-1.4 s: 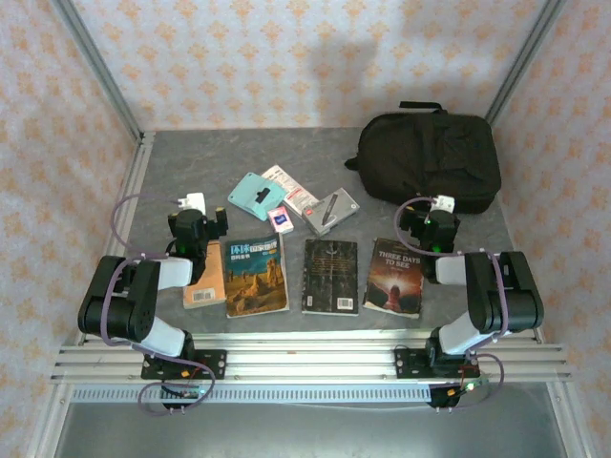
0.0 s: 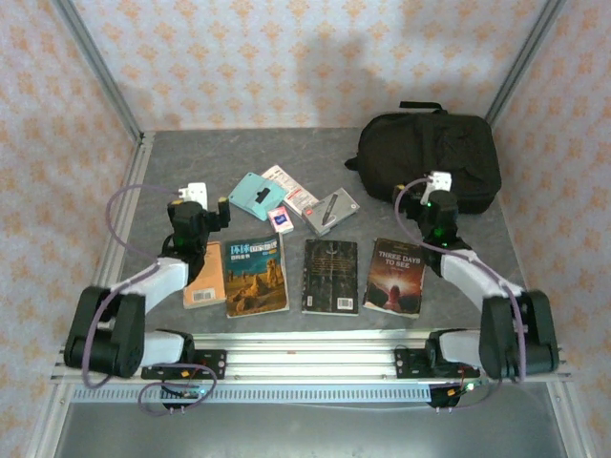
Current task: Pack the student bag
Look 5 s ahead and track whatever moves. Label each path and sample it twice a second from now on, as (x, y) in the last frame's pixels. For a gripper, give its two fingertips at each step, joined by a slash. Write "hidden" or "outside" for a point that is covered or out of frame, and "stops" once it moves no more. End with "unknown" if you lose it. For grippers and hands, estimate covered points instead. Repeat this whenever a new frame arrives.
black backpack: (429, 160) (429, 160) (429, 160) (429, 160) (429, 160) (423, 160) (412, 163) (400, 165) (389, 168) stops
robot's left gripper: (184, 201)/(219, 200) (201, 166)/(243, 168) (223, 205)/(256, 192) (230, 216)/(261, 200) (234, 216)/(264, 201) (247, 209)/(277, 196) (286, 191)/(316, 179) (338, 195)/(364, 187) (356, 207)/(374, 201) (362, 200)/(377, 193) (361, 200)/(374, 193)
robot's right gripper: (404, 189)/(438, 193) (399, 136)/(441, 144) (392, 169)/(422, 191) (422, 179)/(427, 208) (432, 187)/(431, 204) (424, 192)/(424, 193) (408, 191)/(408, 193) (393, 206)/(393, 207) stops

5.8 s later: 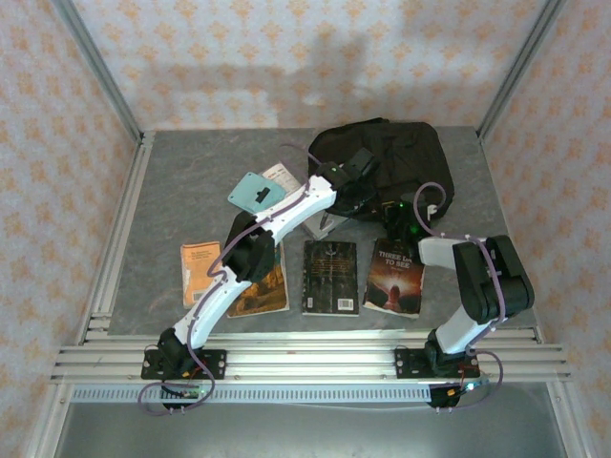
black backpack: (381, 170) (379, 170) (378, 171) (373, 169) (364, 164) (367, 166) (374, 170) stops
robot's left gripper: (357, 204)/(364, 199) (356, 201)/(356, 201) (323, 178)/(323, 178) (315, 173)/(315, 173) (321, 169)/(321, 169) (337, 175)/(337, 175) (334, 189)/(334, 189) (323, 189)/(323, 189) (318, 193)/(318, 193) (321, 185)/(321, 185) (316, 190)/(316, 190)
robot's right gripper: (384, 208)/(384, 209) (382, 209)/(382, 210) (383, 207)/(383, 209) (386, 189)/(387, 190) (398, 180)/(408, 201) (373, 189)/(380, 212) (363, 202)/(365, 209) (365, 211)/(365, 211) (368, 208)/(368, 208) (362, 209)/(362, 209) (370, 208)/(370, 208)

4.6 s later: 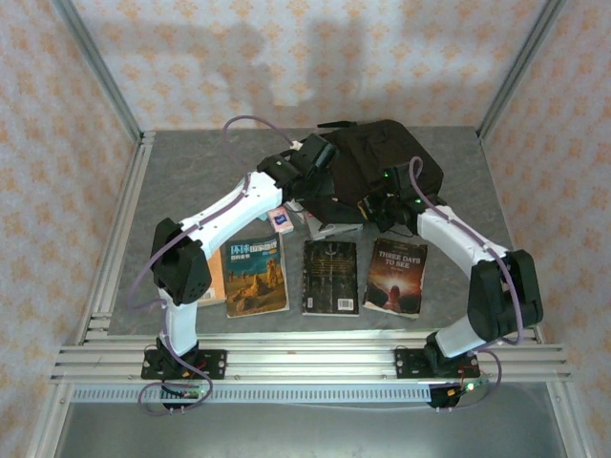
black backpack: (371, 172) (374, 174) (374, 175) (376, 176) (381, 180) (382, 184) (383, 186) (386, 187) (388, 189) (390, 190) (387, 196)
robot's left gripper: (320, 185)/(320, 185) (306, 190)/(306, 190) (294, 181)/(294, 181) (317, 185)/(317, 185) (333, 192)/(333, 192) (327, 193)/(327, 193) (308, 187)/(308, 187) (311, 172)/(311, 172) (320, 172)/(320, 172) (322, 172)/(322, 172) (331, 182)/(331, 182)
robot's right gripper: (363, 208)/(363, 208) (376, 211)/(376, 211) (383, 210)/(383, 210) (400, 193)/(414, 214) (373, 203)/(383, 228) (383, 224)/(383, 225) (384, 227)/(385, 228) (395, 228)/(396, 228) (403, 218)/(423, 231) (390, 204)/(402, 224) (361, 214)/(367, 246)

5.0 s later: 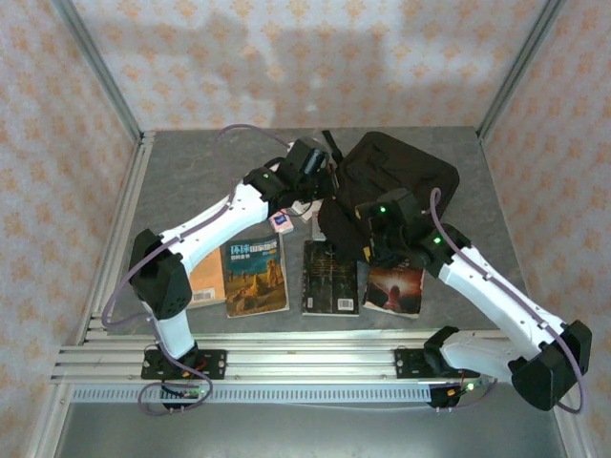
black backpack: (387, 196) (387, 196) (389, 195) (390, 196) (390, 198) (391, 189) (392, 172) (393, 155) (397, 158) (400, 161) (404, 164)
robot's left gripper: (331, 182)/(331, 182) (330, 183)/(330, 183) (328, 179)/(328, 179) (334, 175)/(334, 175) (330, 161)/(330, 161) (335, 155)/(338, 154) (284, 131)/(307, 125) (257, 197)/(280, 192) (220, 217)/(243, 207) (219, 241)/(238, 230) (271, 228)/(289, 221)
robot's right gripper: (360, 215)/(367, 246) (363, 223)/(366, 255) (375, 238)/(375, 238) (375, 240)/(375, 241) (379, 247)/(379, 247) (375, 243)/(375, 243) (399, 177)/(399, 177) (352, 166)/(357, 171) (326, 179)/(360, 184) (324, 197)/(358, 194) (347, 219)/(376, 226)

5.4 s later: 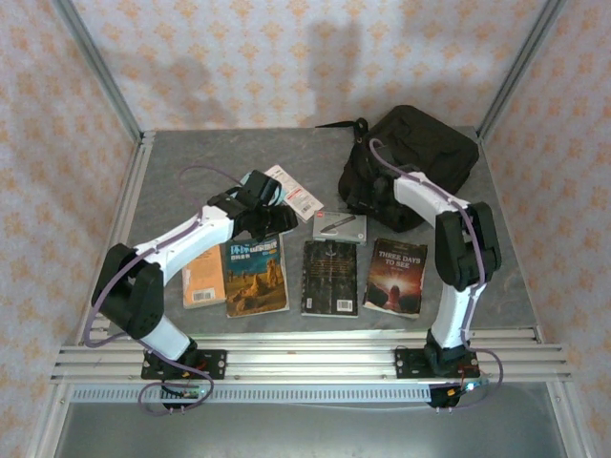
black backpack: (409, 165) (408, 165) (407, 164) (407, 164) (407, 164) (414, 165) (418, 166) (424, 166) (431, 166) stops
gray pen box: (340, 227) (340, 227) (340, 227) (340, 226) (341, 223) (340, 214) stops
robot's left gripper: (275, 230)/(292, 223) (262, 228)/(280, 221) (243, 225)/(261, 217) (243, 227)/(262, 220) (242, 228)/(260, 221) (239, 228)/(258, 220) (241, 227)/(259, 219) (243, 228)/(261, 220) stops
robot's right gripper: (356, 202)/(385, 213) (338, 201)/(370, 194) (359, 163)/(390, 156) (325, 233)/(342, 205) (320, 230)/(338, 204) (313, 192)/(339, 178) (318, 201)/(348, 195) (340, 192)/(371, 189) (329, 196)/(360, 192) (327, 208)/(357, 200) (325, 218)/(354, 211)

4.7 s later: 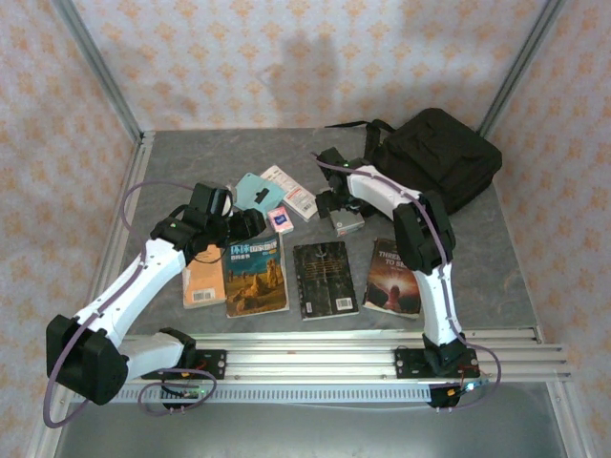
gray pen box: (342, 210) (340, 210) (338, 210) (332, 237) (332, 237) (336, 232) (339, 226) (339, 211) (330, 201) (326, 197) (322, 192)
robot's left gripper: (244, 231)/(262, 223) (247, 230)/(264, 223) (261, 215)/(280, 207) (273, 214)/(293, 210) (269, 221)/(289, 216) (267, 223)/(288, 218) (268, 223)/(288, 218) (275, 223)/(296, 216) (298, 212)/(323, 204) (310, 201)/(328, 196) (312, 197)/(322, 196)
robot's right gripper: (328, 212)/(357, 203) (327, 218)/(353, 213) (318, 212)/(345, 204) (320, 228)/(335, 199) (314, 239)/(332, 213) (319, 236)/(338, 214) (318, 219)/(335, 210) (327, 197)/(348, 197) (332, 176)/(346, 193) (329, 175)/(336, 196) (328, 167)/(338, 198)

